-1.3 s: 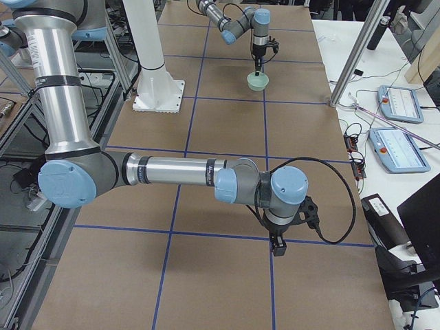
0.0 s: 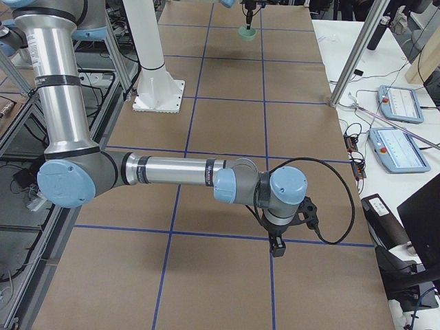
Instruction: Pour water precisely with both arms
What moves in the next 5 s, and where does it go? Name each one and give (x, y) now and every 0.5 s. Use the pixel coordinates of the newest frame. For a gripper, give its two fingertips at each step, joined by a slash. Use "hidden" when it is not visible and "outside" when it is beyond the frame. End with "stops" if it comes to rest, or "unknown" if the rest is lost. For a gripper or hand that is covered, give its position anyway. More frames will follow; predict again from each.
robot's left gripper: (249, 30)/(249, 30) (242, 31)/(242, 31) (243, 33)/(242, 33) (246, 27)/(243, 31) (251, 16)/(248, 20) outside/(250, 1) outside outside outside stops

